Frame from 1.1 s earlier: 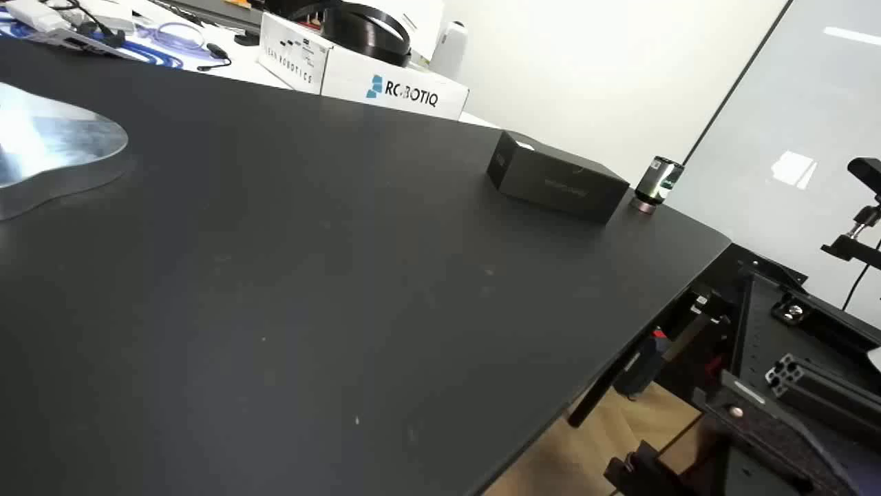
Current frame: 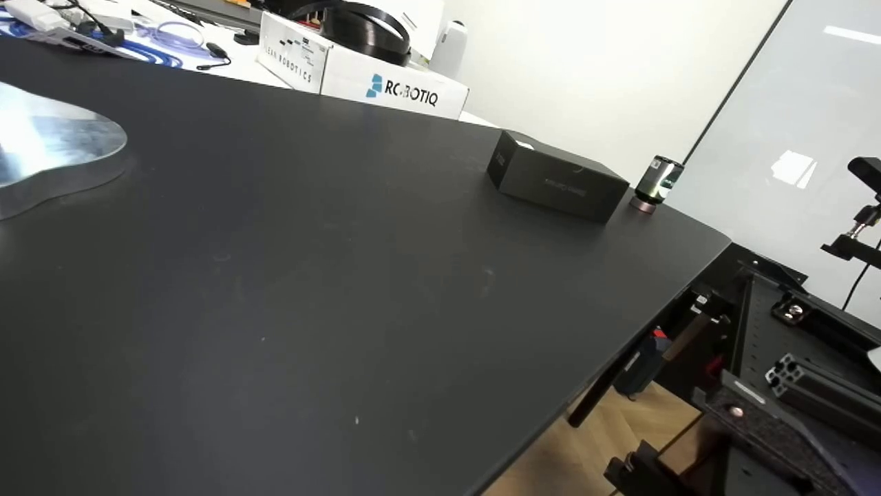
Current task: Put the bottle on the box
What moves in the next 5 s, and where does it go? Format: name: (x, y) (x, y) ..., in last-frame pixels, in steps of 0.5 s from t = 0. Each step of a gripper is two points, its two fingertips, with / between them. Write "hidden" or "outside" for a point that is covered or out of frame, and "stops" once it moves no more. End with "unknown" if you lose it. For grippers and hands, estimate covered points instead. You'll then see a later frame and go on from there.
green bottle with copper cap: (657, 183) (657, 183) (657, 183) (657, 183) (657, 183) (657, 183) (657, 183) (657, 183) (655, 175) (653, 140) (656, 107)
black two-finger gripper: outside (726, 4)/(750, 21) (683, 63)/(709, 80) (677, 108)/(703, 121) (689, 127)/(715, 140) (679, 134)/(704, 147) (662, 153)/(687, 162) (658, 164)/(684, 172) (655, 160)/(670, 172) (656, 123)/(667, 142) (665, 87)/(673, 109)

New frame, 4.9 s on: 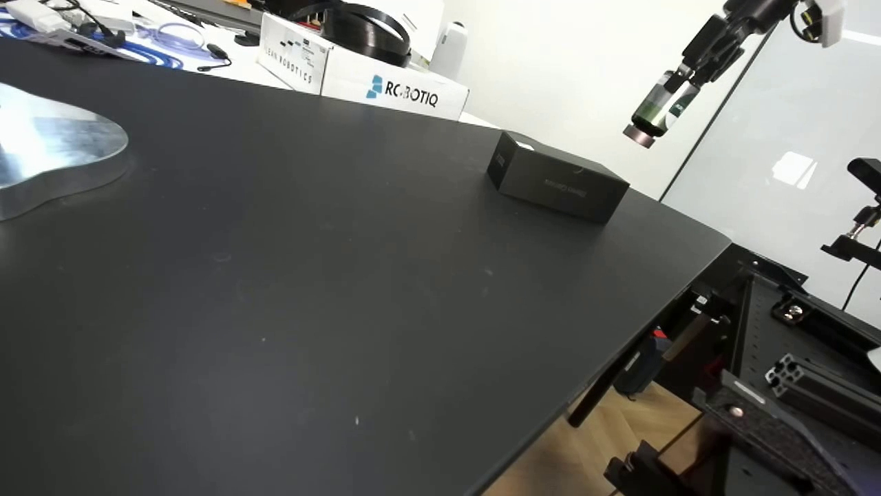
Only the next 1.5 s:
green bottle with copper cap: (659, 109) (648, 103) (632, 121) (624, 132)
black two-finger gripper: (668, 90)/(674, 113) (658, 82)/(668, 99) (640, 99)/(654, 106) (633, 102)/(649, 110)

